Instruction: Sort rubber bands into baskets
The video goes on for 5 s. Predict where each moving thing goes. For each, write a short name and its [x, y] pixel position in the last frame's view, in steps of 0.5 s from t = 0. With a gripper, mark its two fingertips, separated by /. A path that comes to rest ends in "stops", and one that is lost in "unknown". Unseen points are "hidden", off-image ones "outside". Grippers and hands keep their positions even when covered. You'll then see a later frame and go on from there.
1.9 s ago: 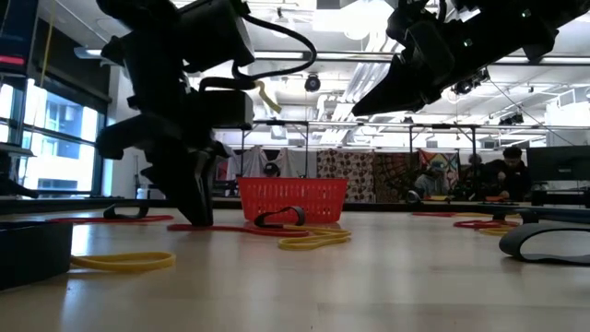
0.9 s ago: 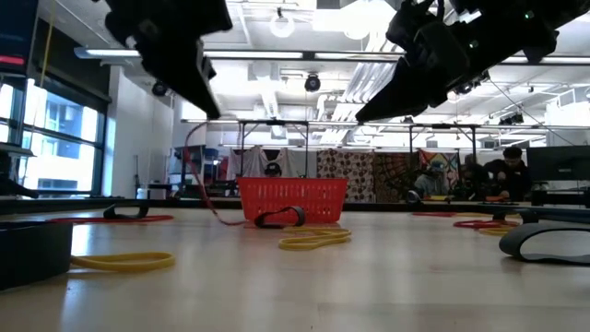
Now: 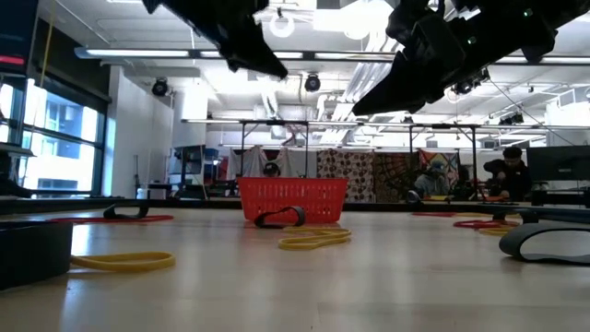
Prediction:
red rubber band: [280, 115] [273, 166] [277, 190] hidden hidden hidden hidden hidden hidden hidden hidden
robot's left gripper: [286, 78]/[286, 78] [284, 146]/[284, 146] [284, 174]/[284, 174] [287, 164]/[287, 164] [288, 190]/[288, 190] [288, 184]/[288, 186] [285, 173]/[285, 177] [294, 145]/[294, 146] [271, 101]/[271, 101] [263, 81]/[263, 81] [259, 87]/[259, 86]
robot's right gripper: [353, 112]/[353, 112] [353, 112]/[353, 112] [353, 112]/[353, 112] [353, 112]/[353, 112] [355, 117]/[355, 117] [357, 119]/[357, 119] [357, 120]/[357, 120] [358, 121]/[358, 121] [357, 120]/[357, 120] [379, 121]/[382, 121] [439, 173]/[445, 170]

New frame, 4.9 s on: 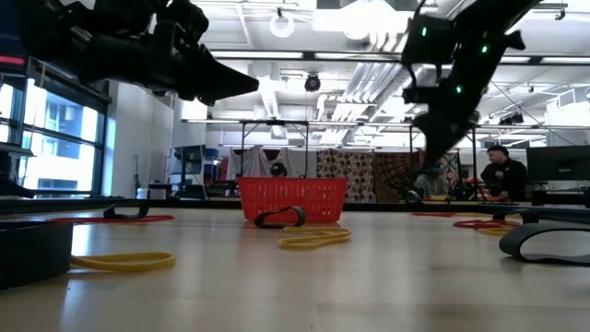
yellow rubber band: [481, 215] [481, 215] [481, 215] [480, 215] [476, 207] [473, 177] [469, 147] [480, 120] [547, 107] [587, 99] hidden
robot's left gripper: [259, 86]/[259, 86] [259, 87]/[259, 87] [258, 88]/[258, 88] [259, 88]/[258, 88] [258, 89]/[258, 89] [258, 89]/[258, 89] [257, 94]/[257, 93] [256, 97]/[256, 97] stops
robot's right gripper: [425, 167]/[430, 164] [459, 182]/[465, 179] [471, 206]/[475, 203] [474, 217]/[477, 215] [474, 213]/[474, 213] [468, 175]/[468, 175] [461, 125]/[461, 125] [483, 87]/[483, 87] [561, 66]/[561, 66] outside outside

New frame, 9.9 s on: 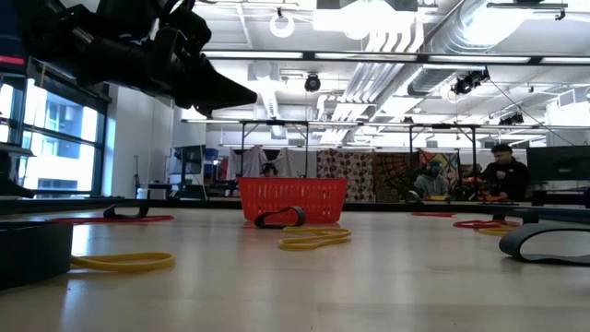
wide black rubber band: [549, 243] [549, 243] [549, 243] [549, 243] [549, 243] [549, 243] [549, 243] [552, 239] [512, 205] [399, 164] [332, 145]
robot's left gripper: [256, 99]/[256, 98] [256, 99]/[256, 99] [256, 100]/[256, 100] [254, 105]/[254, 105] [253, 108]/[253, 108] [253, 108]/[253, 108] [253, 108]/[253, 108] [252, 111]/[252, 111] [252, 110]/[252, 110] [259, 87]/[259, 86] [293, 137]/[293, 135]
robot's right gripper: outside outside outside [535, 105]/[526, 110] [569, 156]/[548, 161] outside/[560, 219] outside/[565, 220] outside/[586, 260] [542, 224]/[539, 223] [388, 178]/[388, 178] [335, 162]/[335, 162]

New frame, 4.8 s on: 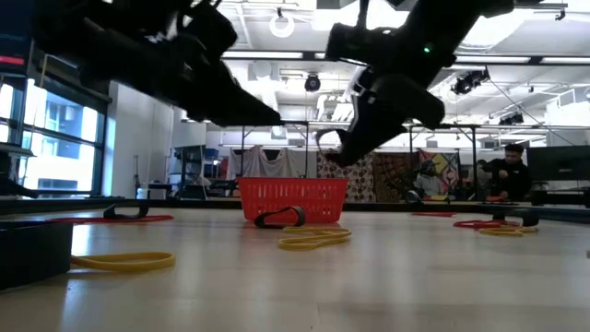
wide black rubber band: [335, 147] [329, 143] [324, 137] [321, 136] [288, 107] [200, 72] [81, 66] hidden hidden hidden hidden
robot's left gripper: [281, 123]/[280, 121] [314, 137]/[317, 134] [317, 131]/[319, 129] [318, 131]/[318, 131] [288, 98]/[288, 98] [197, 61]/[197, 61] outside outside outside outside outside
robot's right gripper: [340, 164]/[340, 164] [333, 161]/[333, 160] [326, 156]/[326, 156] [327, 157]/[326, 156] [340, 141]/[340, 136] [305, 143]/[305, 143] [314, 167]/[314, 167] stops

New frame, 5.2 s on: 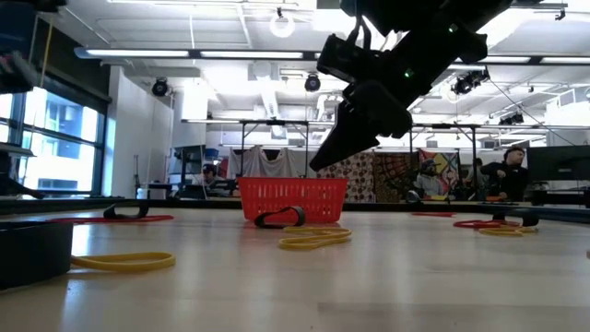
robot's left gripper: outside outside [142, 38]/[142, 38] [171, 65]/[171, 65] [208, 108]/[208, 108] [249, 99]/[249, 99] [265, 124]/[265, 124] [278, 168]/[278, 168] [280, 190]/[281, 190] [280, 208]/[279, 210] [280, 207]/[280, 209]
robot's right gripper: [312, 167]/[312, 167] [307, 162]/[307, 162] [289, 158]/[289, 158] [304, 169]/[304, 169] [339, 157]/[339, 157] [371, 126]/[371, 126] [372, 133]/[372, 133] [367, 133]/[367, 133] [362, 141]/[362, 141] [357, 148]/[357, 148] [356, 149]/[356, 149]

